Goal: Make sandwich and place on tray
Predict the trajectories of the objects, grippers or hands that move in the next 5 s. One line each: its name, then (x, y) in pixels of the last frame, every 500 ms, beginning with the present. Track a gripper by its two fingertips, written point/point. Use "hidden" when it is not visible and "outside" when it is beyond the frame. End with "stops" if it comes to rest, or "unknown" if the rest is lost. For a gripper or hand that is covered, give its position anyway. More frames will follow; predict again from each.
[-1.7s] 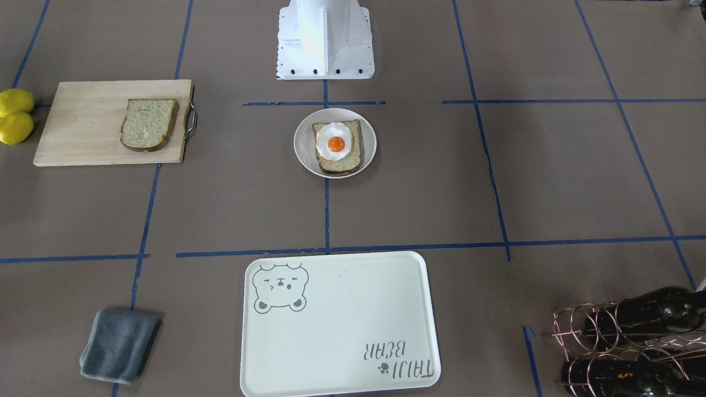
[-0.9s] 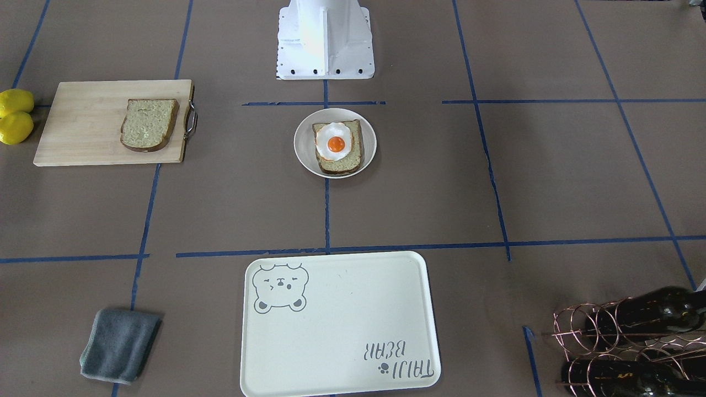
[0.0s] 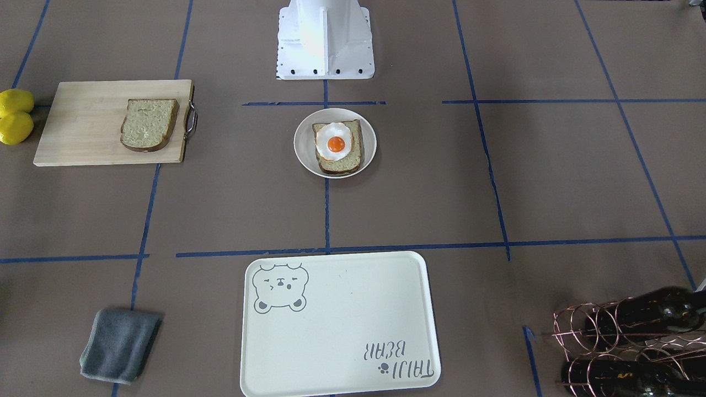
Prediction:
plain top bread slice: (149, 124) (149, 124) (149, 124) (149, 124) (149, 124) (149, 124) (149, 124) (149, 124) (153, 120) (176, 115) (221, 115)
robot's right gripper: outside outside (64, 129)/(30, 138) (106, 120)/(78, 128) (127, 123)/(106, 128) (131, 124)/(114, 128) (133, 124)/(119, 128) (131, 125)/(125, 127) (133, 123)/(131, 123) (145, 108)/(143, 109) (210, 116)/(209, 117)

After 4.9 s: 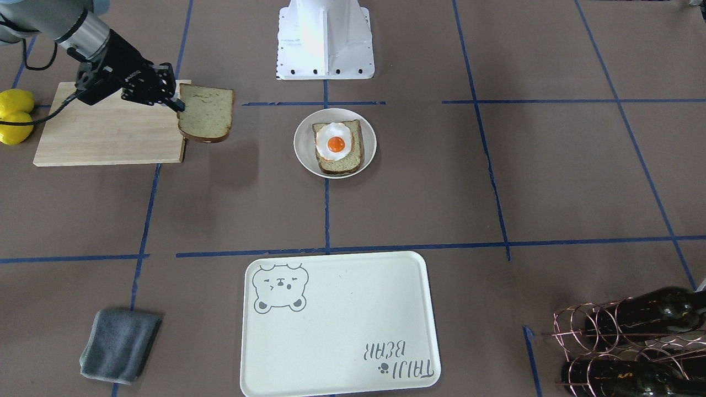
plain top bread slice: (206, 112) (259, 121) (311, 130) (341, 136) stops
robot's left gripper: outside outside outside outside outside outside outside outside (657, 165)/(618, 142) (525, 165)/(492, 149) (424, 153)/(396, 144)
robot's right gripper: (186, 111)/(185, 112) (275, 125)/(274, 125) (322, 134)/(320, 135) (323, 137)/(322, 138) (324, 140)/(303, 147) (269, 163)/(228, 174) (135, 197)/(85, 213) outside outside outside outside

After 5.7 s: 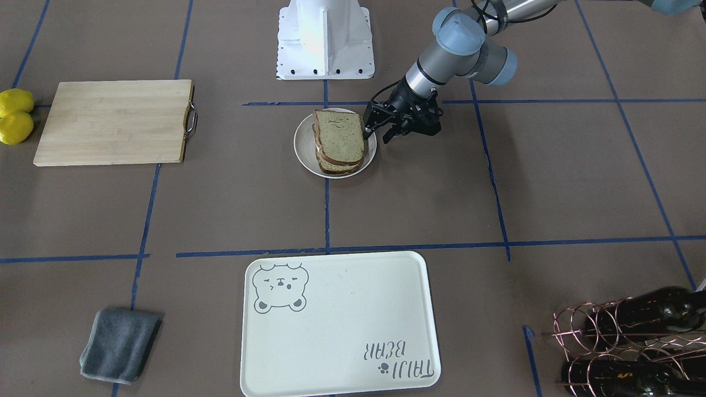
plain top bread slice: (340, 137) (339, 136) (340, 136) (340, 137) (340, 137) (340, 135) (342, 131) (352, 167) (357, 209) (351, 262) (350, 287)
round white plate: (334, 142) (334, 142) (334, 142) (334, 142) (334, 142) (335, 142) (336, 140) (347, 177) (353, 219) (348, 272) (348, 296)
bottom bread slice: (338, 147) (338, 147) (338, 147) (338, 147) (338, 147) (338, 146) (339, 144) (350, 181) (357, 224) (352, 277) (352, 300)
robot's left gripper: (384, 145)/(364, 140) (376, 145)/(365, 142) (375, 144)/(365, 141) (375, 145)/(366, 143) (376, 146)/(367, 144) (371, 144)/(370, 144) (376, 145)/(374, 144) (396, 166)/(394, 166) (402, 217)/(401, 217) (399, 272)/(397, 272) (395, 307)/(393, 307)

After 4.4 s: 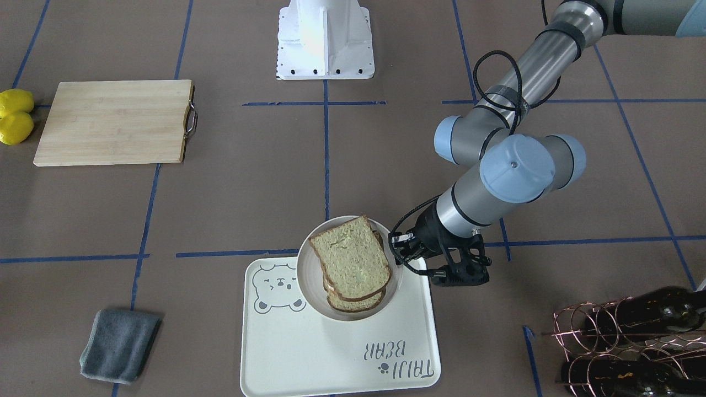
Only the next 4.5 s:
plain top bread slice: (351, 258) (350, 283) (350, 308) (350, 315) stops
round white plate: (347, 268) (348, 293) (348, 317) (349, 324) stops
bottom bread slice: (352, 273) (352, 297) (352, 320) (352, 326) stops
robot's left gripper: (400, 264)/(399, 264) (395, 303)/(393, 303) (400, 319)/(398, 319) (409, 319)/(384, 318) (433, 315)/(388, 311) (508, 275)/(462, 264) (654, 225)/(600, 209) outside/(698, 167) outside outside

